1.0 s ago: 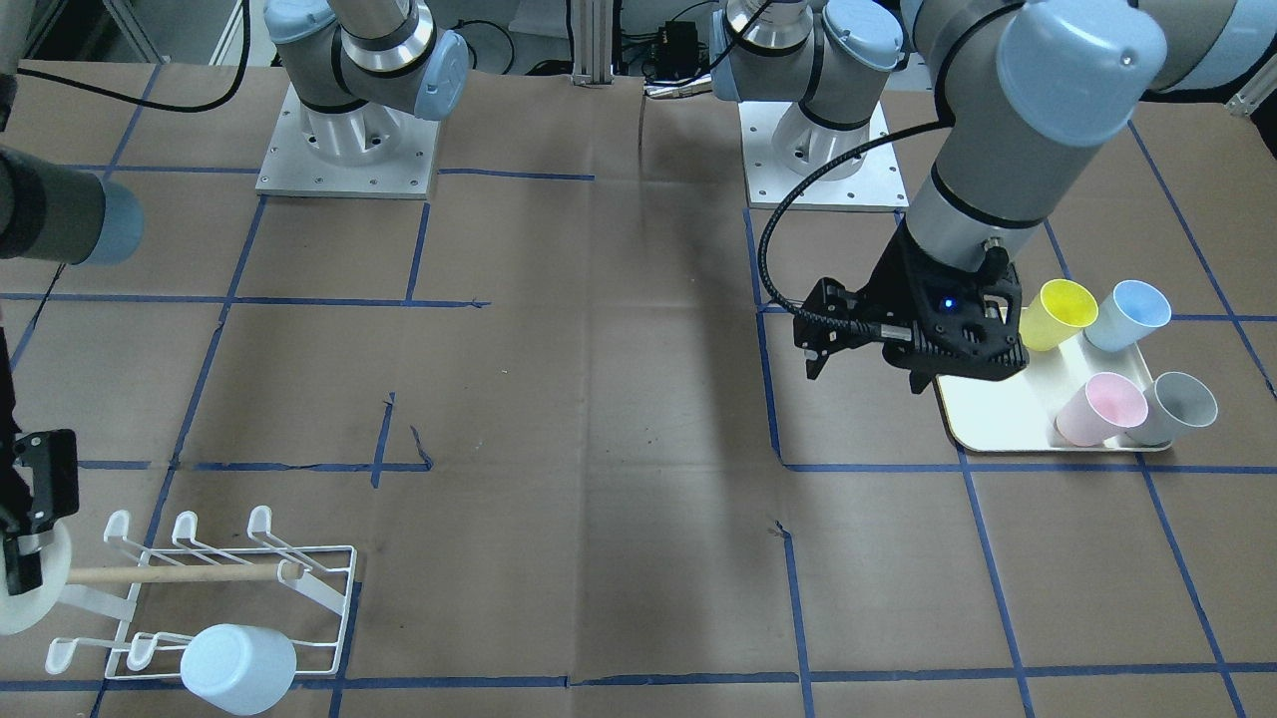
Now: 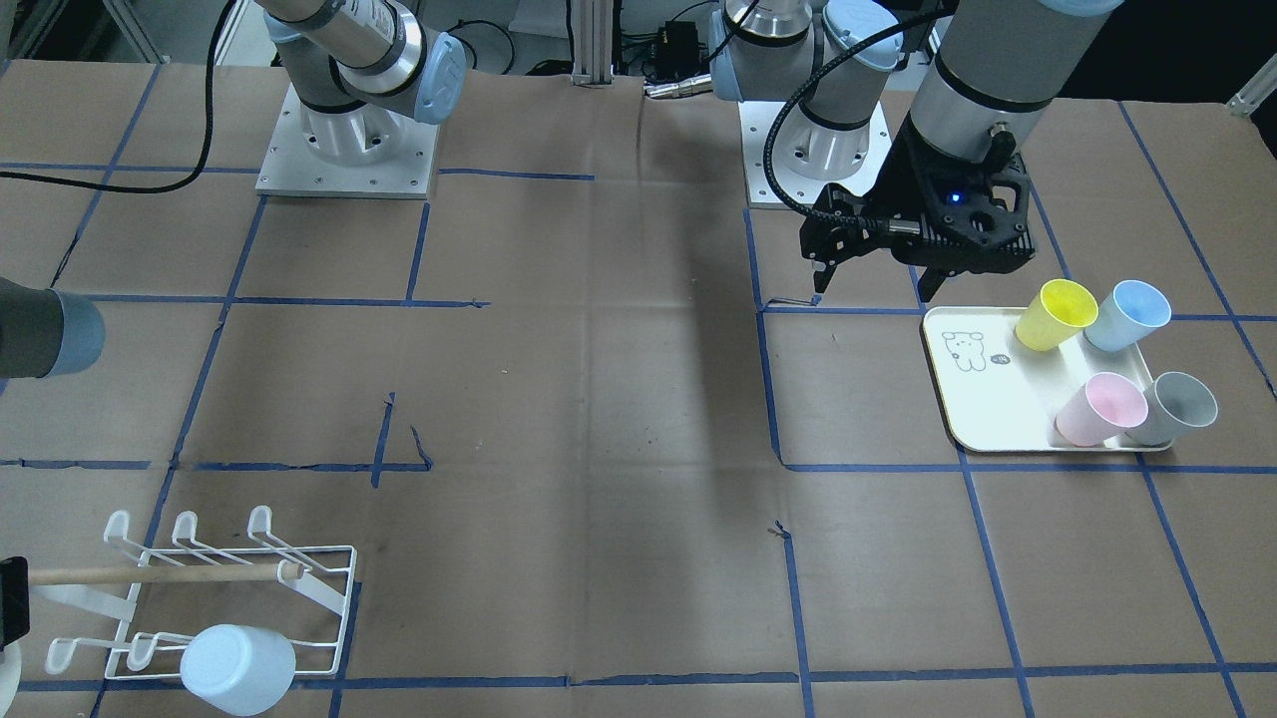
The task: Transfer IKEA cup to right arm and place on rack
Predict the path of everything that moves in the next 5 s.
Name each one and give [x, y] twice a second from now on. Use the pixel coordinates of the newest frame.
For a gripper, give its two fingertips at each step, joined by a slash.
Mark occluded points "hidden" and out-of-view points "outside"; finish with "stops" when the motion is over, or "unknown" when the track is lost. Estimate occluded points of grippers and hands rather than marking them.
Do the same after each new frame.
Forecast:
white cup: [2, 674] [15, 674] [46, 674] [77, 674] [93, 669] stops
robot's right gripper: outside [25, 692]/outside [58, 678]/outside [79, 665]/outside [63, 654]/outside [112, 559]/[10, 565] [272, 388]/[179, 387] [406, 241]/[315, 235] [429, 210]/[339, 204] [427, 185]/[339, 178] [430, 184]/[344, 177]

